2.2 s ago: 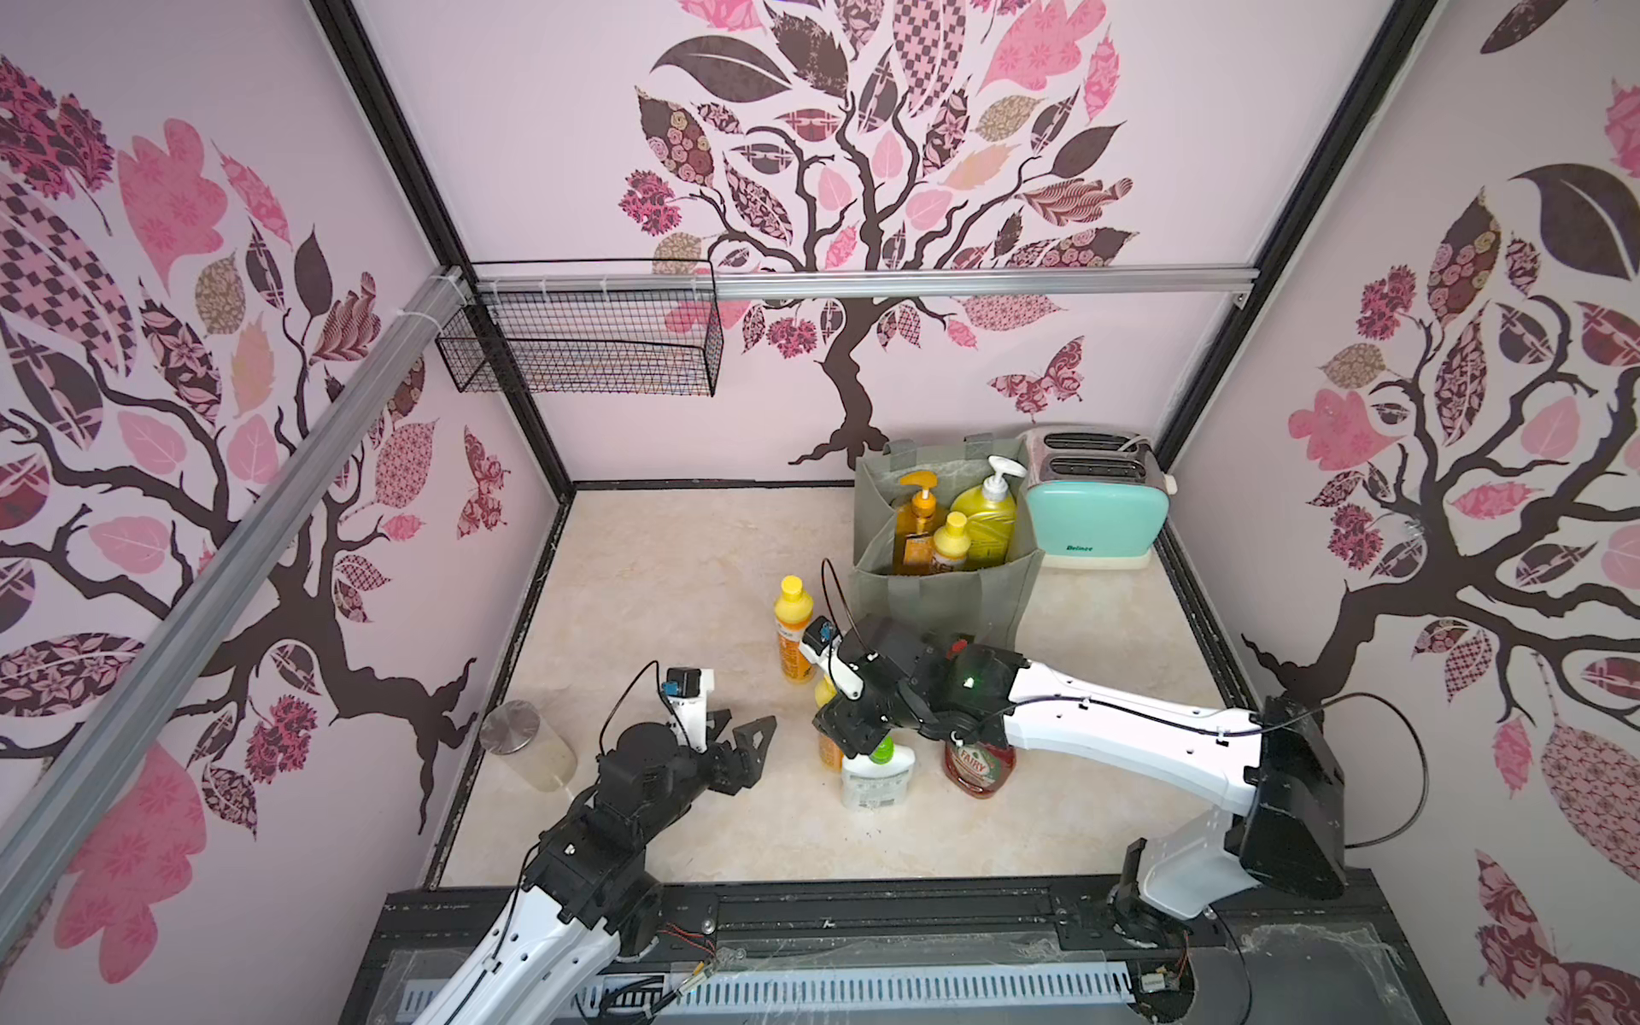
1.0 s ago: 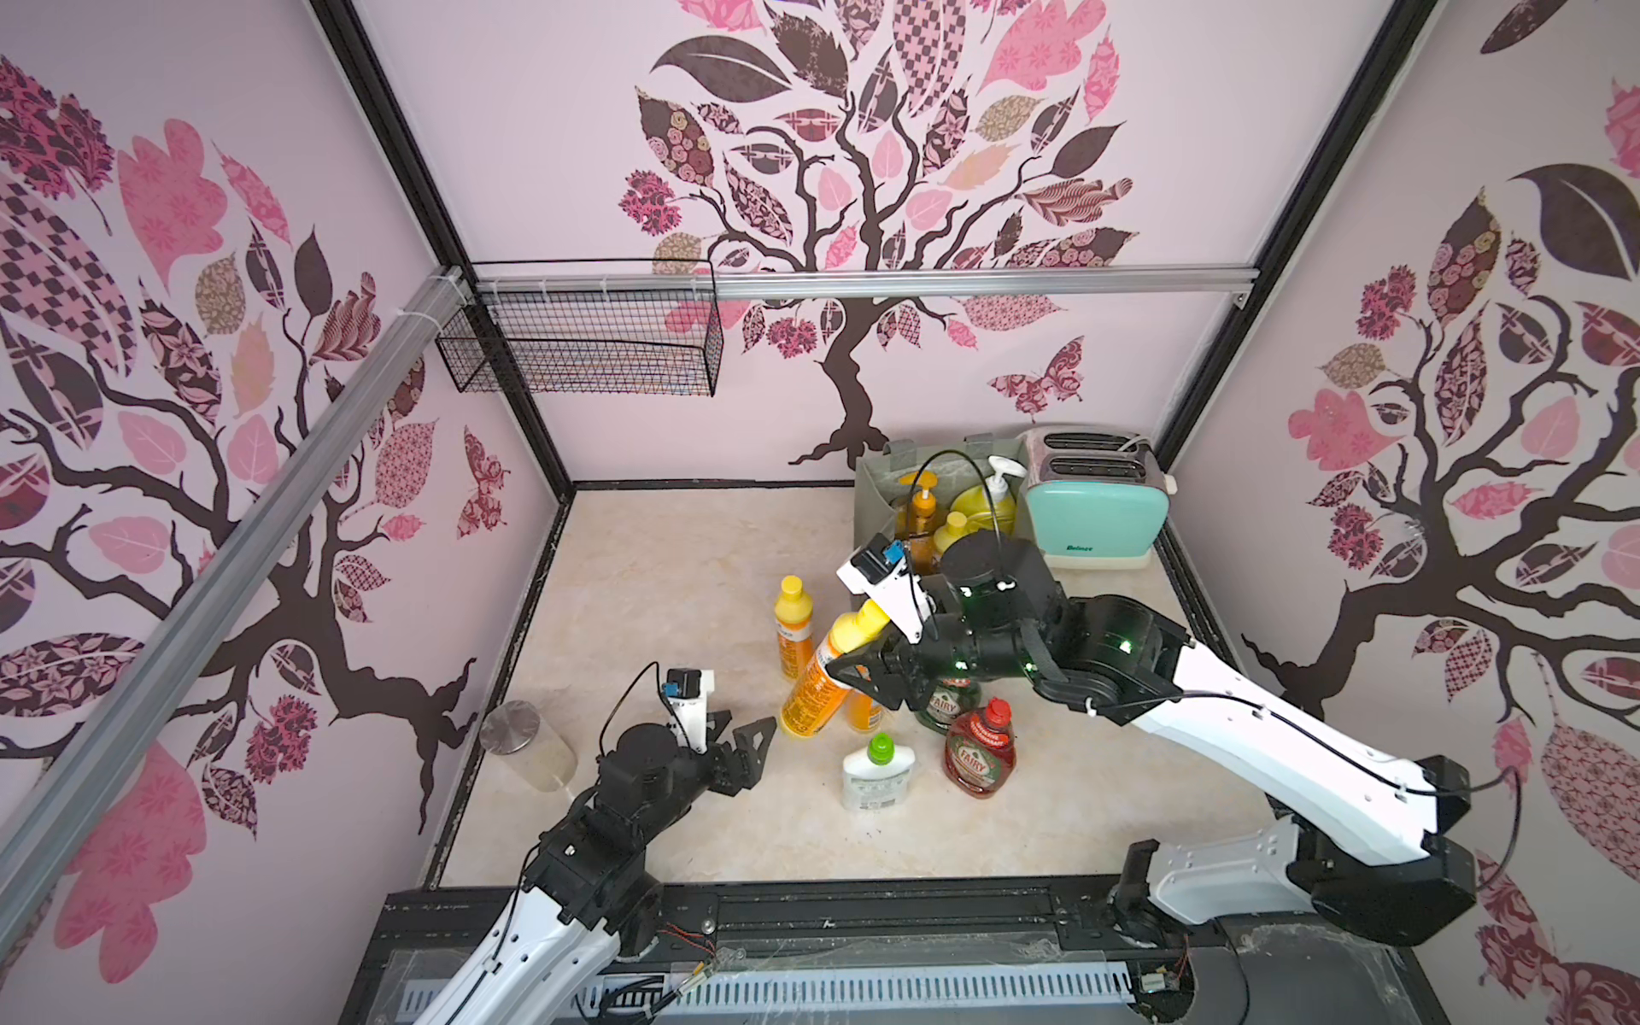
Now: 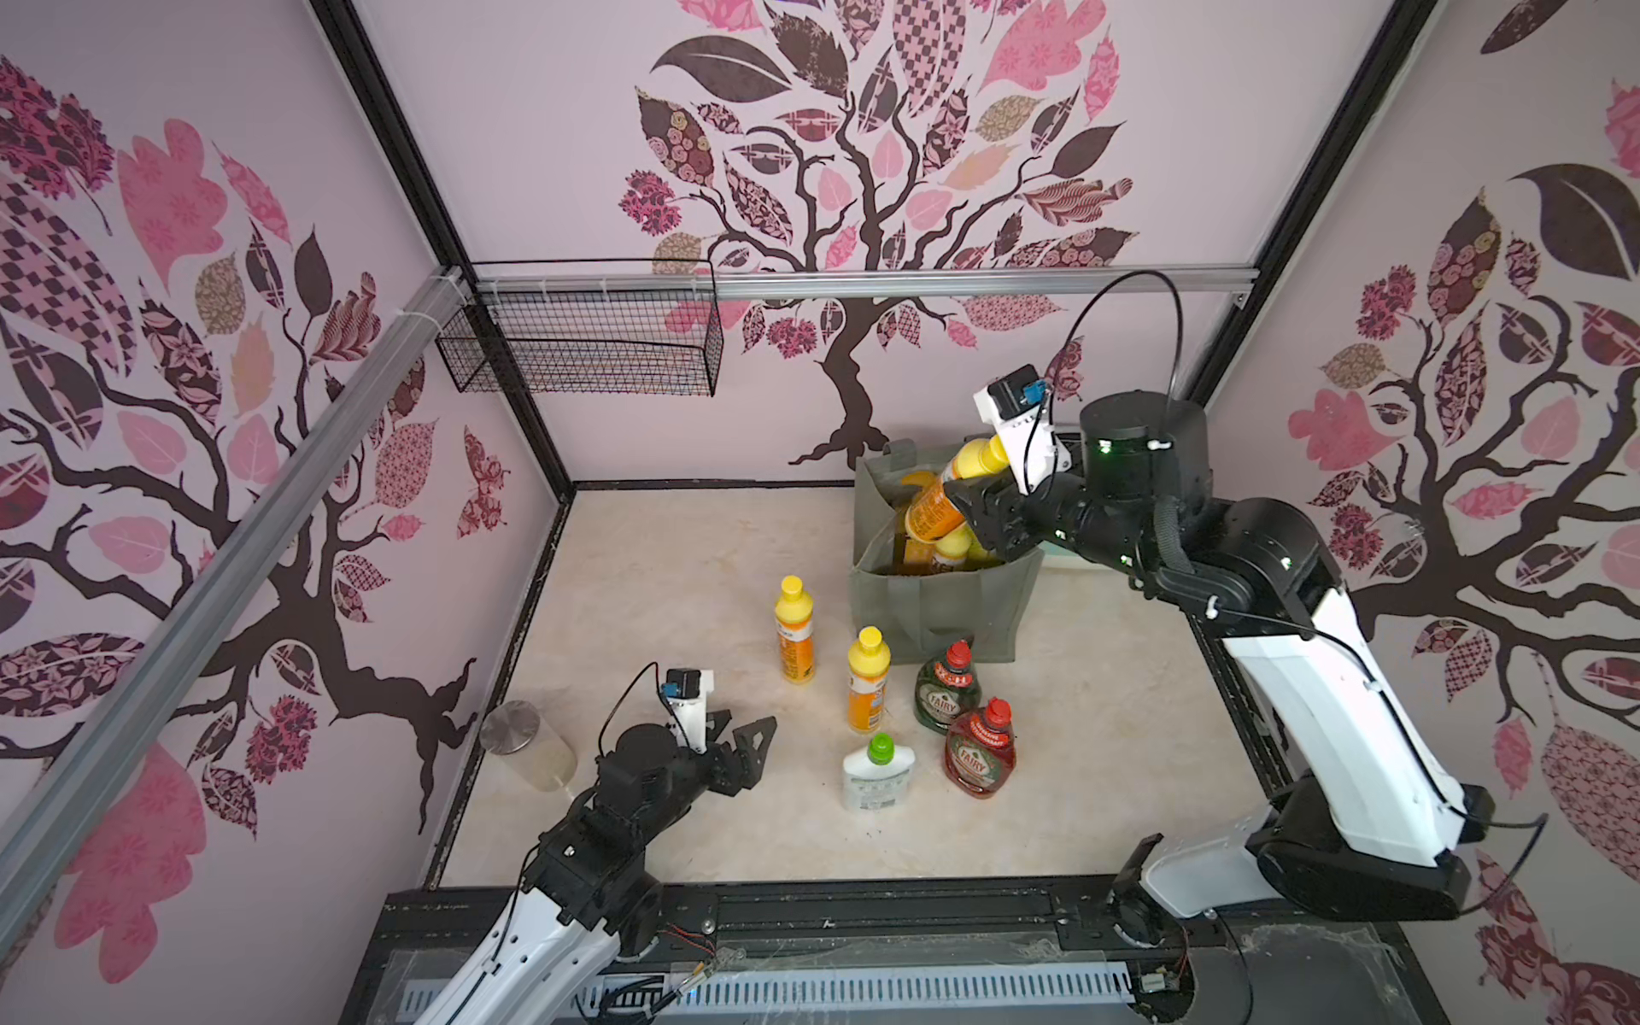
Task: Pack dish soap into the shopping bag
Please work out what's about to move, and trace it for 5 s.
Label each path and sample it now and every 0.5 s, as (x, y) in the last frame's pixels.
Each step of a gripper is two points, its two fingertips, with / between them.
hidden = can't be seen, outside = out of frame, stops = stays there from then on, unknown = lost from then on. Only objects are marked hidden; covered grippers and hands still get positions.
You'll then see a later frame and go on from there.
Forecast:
orange soap bottle with yellow cap: (953, 492) (1017, 474) (1002, 512) (994, 528) hidden hidden hidden (992, 543) stops
robot's left gripper: (733, 716)/(777, 726) (733, 716)/(778, 726) (733, 716)/(778, 726) (734, 716)/(778, 726) (733, 716)/(778, 726) (734, 717)/(779, 726) (734, 717)/(779, 726) (733, 718)/(779, 727) (750, 640)/(798, 644) (832, 607)/(887, 613) (841, 614)/(892, 622)
robot's right gripper: (947, 483)/(985, 457) (1007, 453)/(1048, 437) (993, 489)/(1028, 477) (985, 502)/(1018, 491) (982, 516)/(1013, 506) (976, 523)/(1007, 514) (974, 530)/(1005, 522) (970, 503)/(1017, 492) (1006, 491)/(1057, 480) (1007, 566)/(1052, 558) (1008, 568)/(1053, 560)

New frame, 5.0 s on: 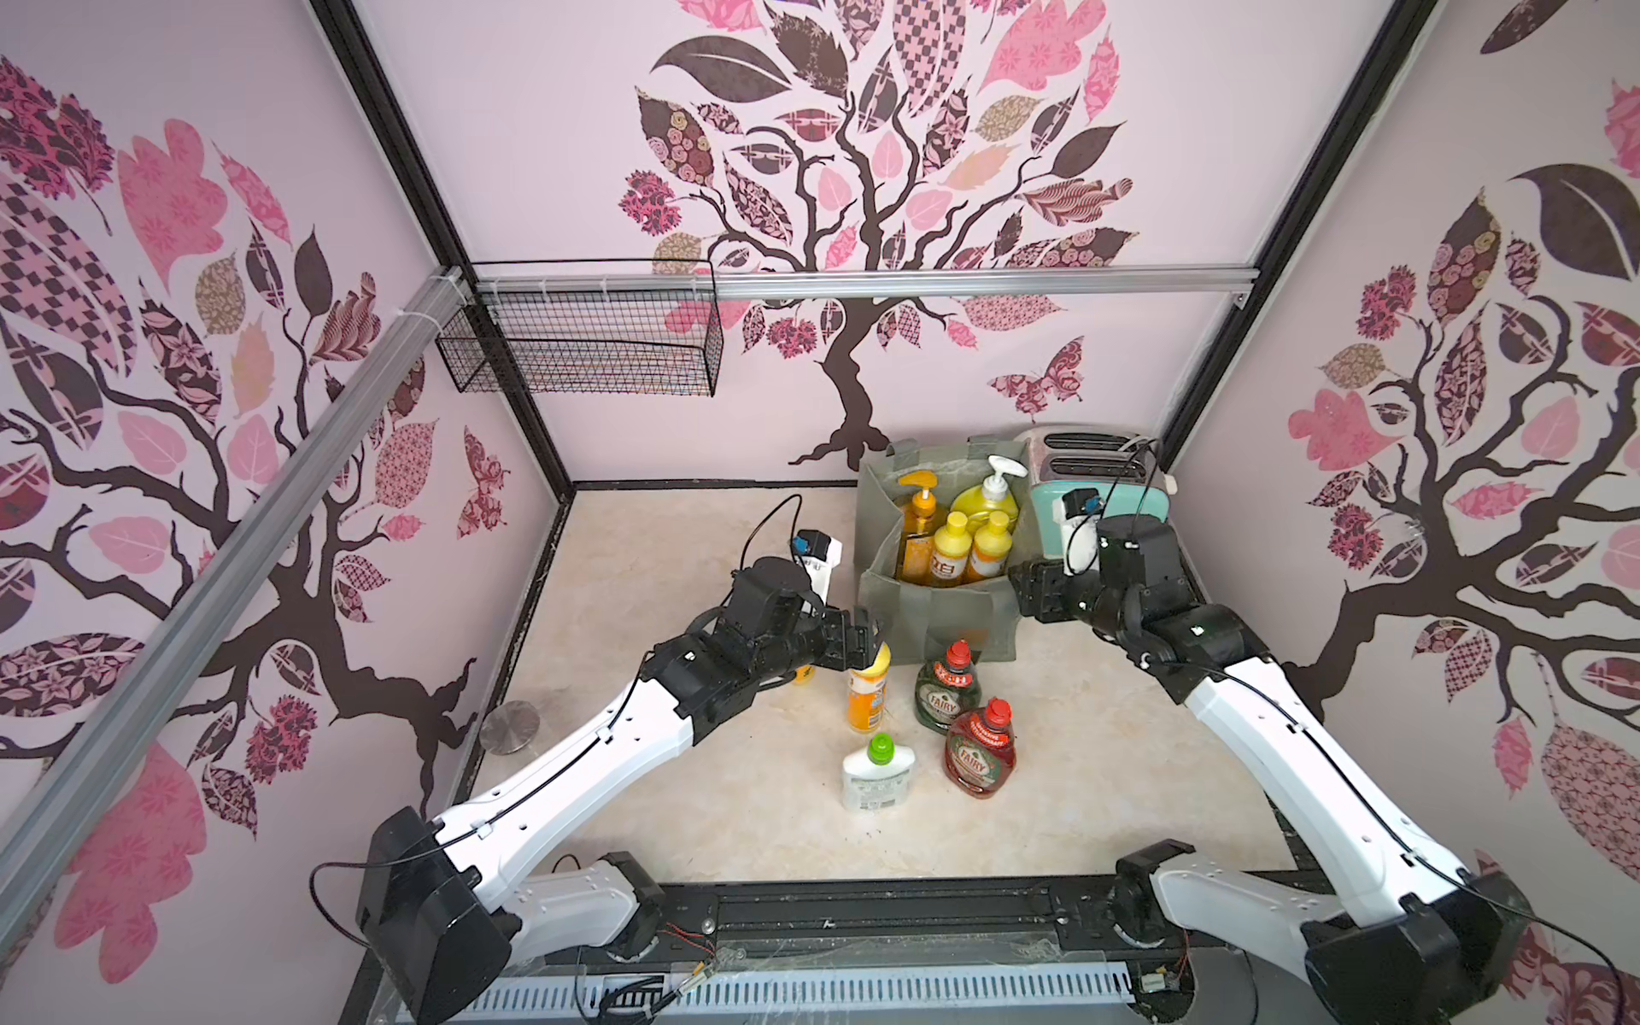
robot's left gripper: (841, 614)/(892, 622) (803, 609)/(854, 620) (708, 690)/(763, 696) (732, 735)/(781, 740) (772, 693)/(818, 706) (837, 660)/(883, 686) (853, 657)/(898, 681) (854, 654)/(903, 681) (844, 644)/(904, 675) (858, 641)/(911, 666) (856, 652)/(893, 670)
robot's right gripper: (1008, 568)/(1053, 560) (1005, 540)/(1047, 525) (961, 632)/(988, 601) (882, 699)/(916, 659) (888, 676)/(929, 640) (993, 634)/(1057, 603) (1004, 639)/(1073, 613) stops

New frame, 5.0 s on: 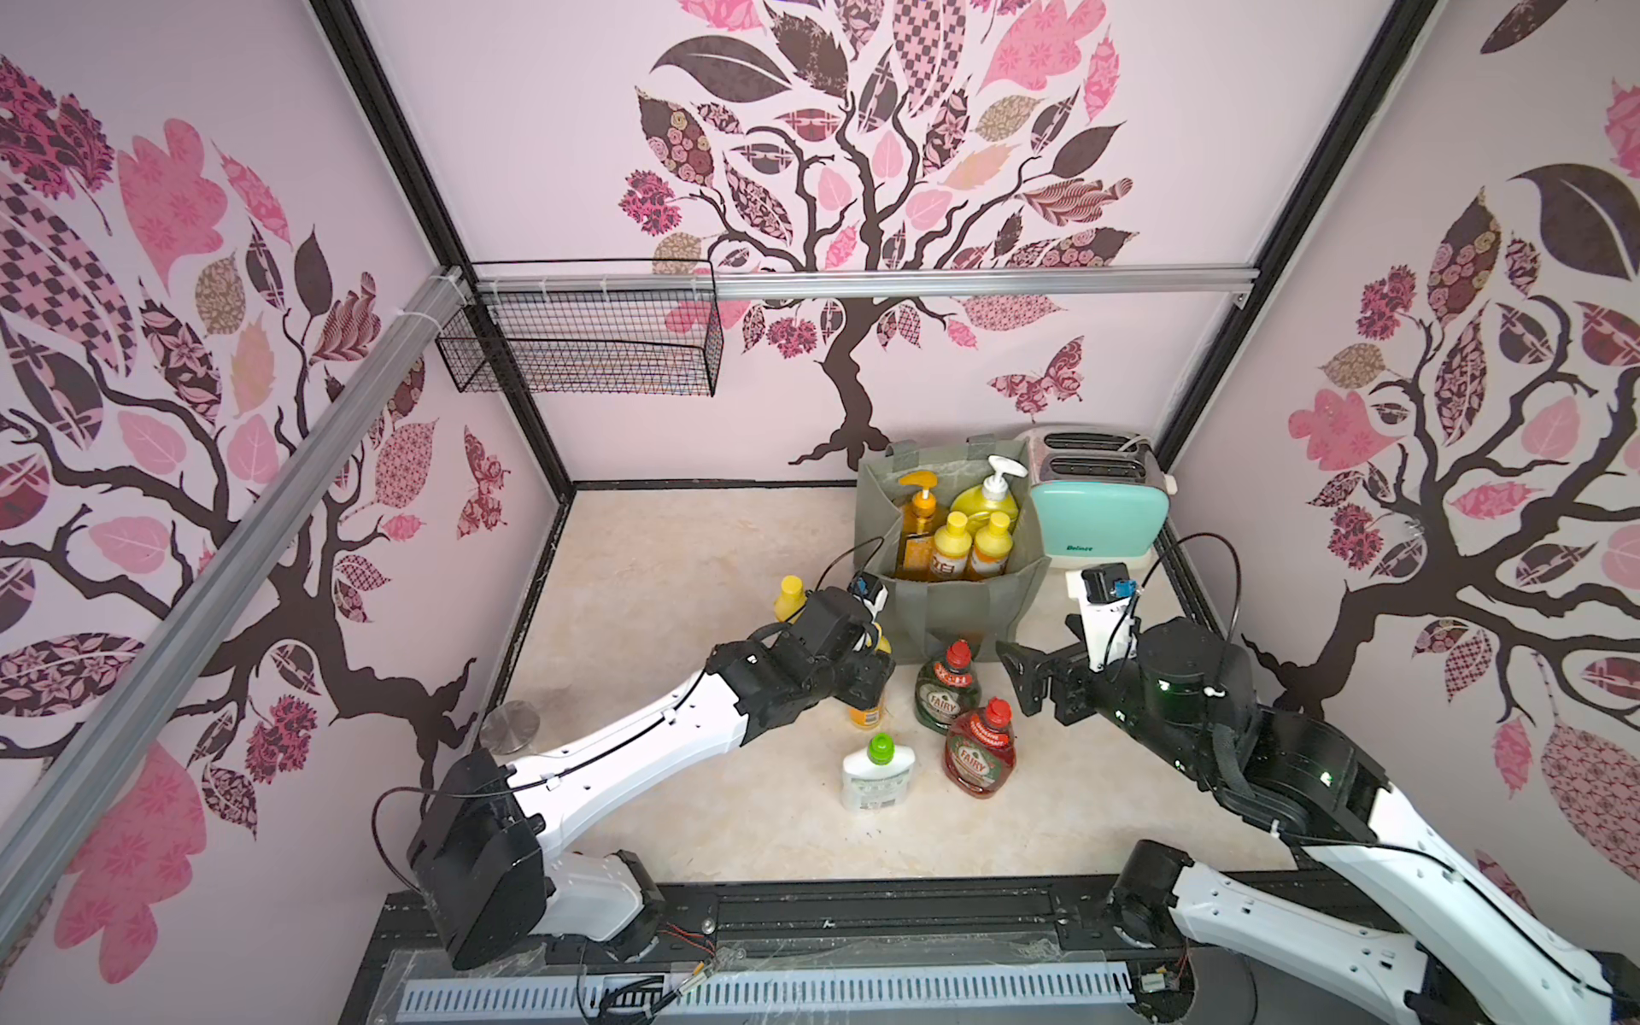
orange soap bottle with yellow cap: (869, 676) (858, 674) (897, 570) (924, 519) (928, 507) (918, 496) (916, 500) (913, 515) (911, 527) stops
robot's left gripper: (856, 652)/(893, 670) (849, 649)/(884, 666) (872, 535)/(910, 556) (916, 475)/(958, 493) (910, 475)/(951, 493) (888, 462)/(928, 478) (900, 466)/(939, 481) (902, 478)/(939, 492) (902, 489)/(938, 503) stops
robot's right gripper: (995, 644)/(1064, 616) (996, 645)/(1065, 617) (1002, 651)/(1071, 623) (1019, 656)/(1090, 628) (1045, 574)/(1124, 566) (991, 537)/(1053, 531) (989, 597)/(1049, 590) (982, 629)/(1042, 618) (982, 563)/(1043, 554) (976, 575)/(1038, 566) (979, 597)/(1042, 585)

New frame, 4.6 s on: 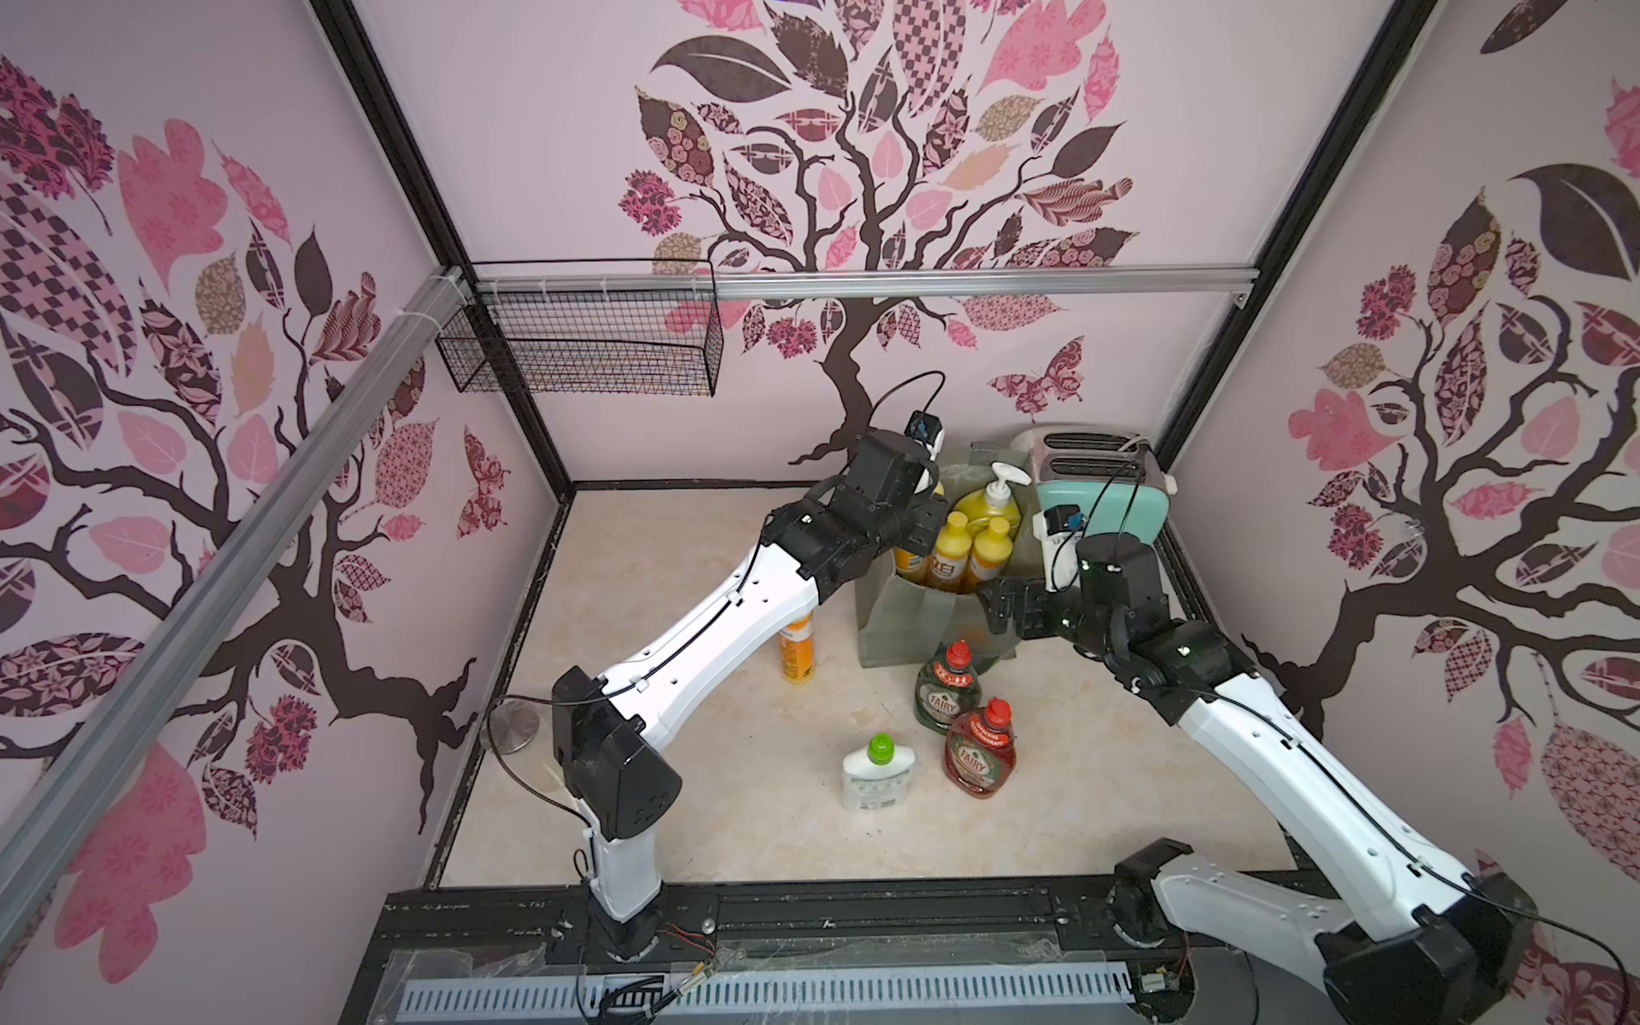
robot's left gripper: (904, 489)/(939, 503) (902, 492)/(938, 506) (901, 496)/(936, 510) (900, 496)/(935, 510) (900, 500)/(935, 513) (903, 515)/(936, 527) (895, 518)/(927, 527) (896, 530)/(927, 539) (889, 507)/(945, 522) (836, 484)/(908, 498) (822, 571)/(881, 584)
robot's right gripper: (975, 583)/(1038, 573) (983, 593)/(1046, 580) (1011, 583)/(1067, 584) (992, 569)/(1045, 570) (977, 615)/(1033, 609) (975, 621)/(1031, 614) (976, 627)/(1031, 619) (976, 629)/(1032, 620) (975, 630)/(1031, 620) (984, 591)/(1041, 577) (948, 573)/(990, 560)

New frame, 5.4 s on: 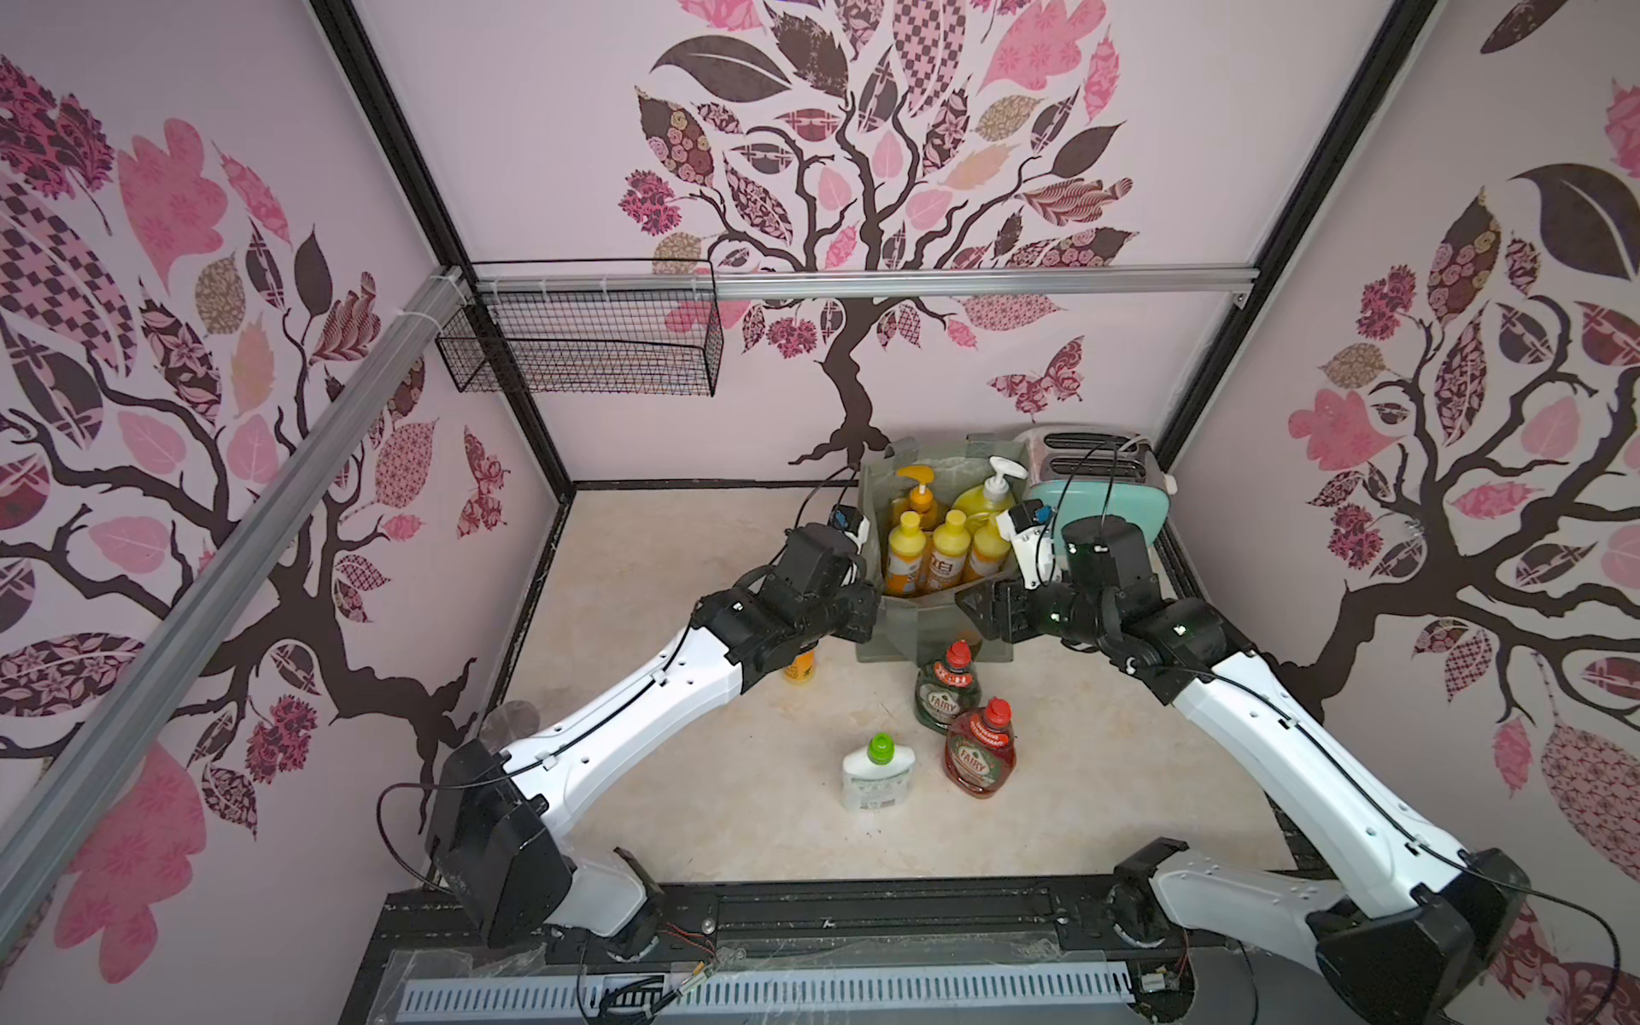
white soap bottle with green cap: (879, 774) (879, 774) (879, 774) (879, 774) (880, 774) (883, 774) (884, 774) (887, 772) (886, 771) (882, 750) (900, 664)
robot's left gripper: (856, 591)/(878, 596) (814, 562)/(866, 574) (781, 653)/(830, 676) (849, 727)/(897, 774) (854, 722)/(906, 771) (860, 739)/(892, 766) (869, 742)/(894, 763) (873, 741)/(900, 766) (876, 741)/(895, 759) (868, 718)/(886, 736) (887, 620)/(908, 641)
robot's right gripper: (952, 594)/(987, 581) (982, 603)/(1021, 583) (992, 691)/(1029, 673) (992, 699)/(1030, 683) (994, 707)/(1031, 690) (991, 707)/(1028, 691) (990, 709)/(1027, 692) (989, 709)/(1027, 693) (987, 710)/(1025, 693) (987, 709)/(1025, 691) (999, 619)/(1058, 598)

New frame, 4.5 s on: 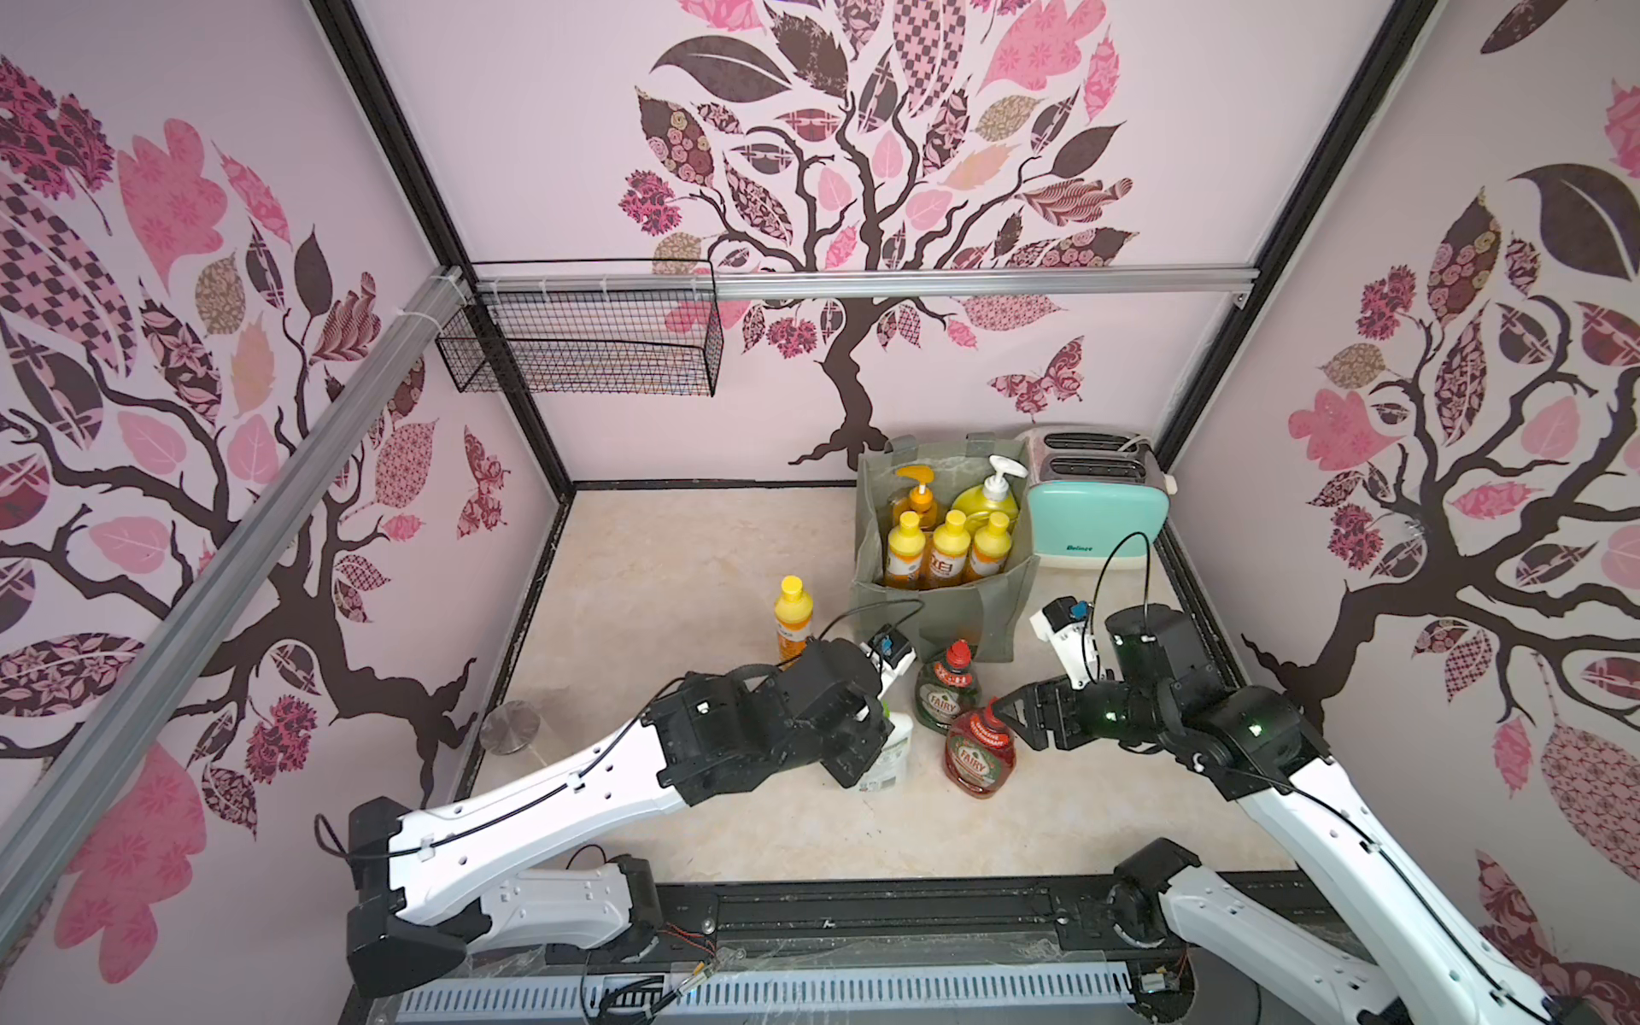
white soap bottle with green cap: (881, 748) (902, 659) (936, 580) (930, 530) (953, 543) (948, 551) (946, 560) (945, 568) (943, 574) stops
robot's left gripper: (870, 711)/(889, 730) (888, 614)/(909, 635) (925, 523)/(948, 544) (921, 485)/(943, 502) (953, 497)/(971, 515) (950, 512)/(965, 530) (951, 527)/(965, 544) (947, 548)/(960, 565) (949, 554)/(963, 570) stops
robot's right gripper: (987, 707)/(1025, 689) (1002, 609)/(1063, 588) (986, 549)/(1056, 537) (994, 590)/(1063, 576) (990, 623)/(1054, 607) (982, 636)/(1037, 623) (969, 631)/(1010, 621) (993, 618)/(998, 617) (992, 617)/(1014, 610) (963, 600)/(1000, 591) (983, 608)/(984, 607)

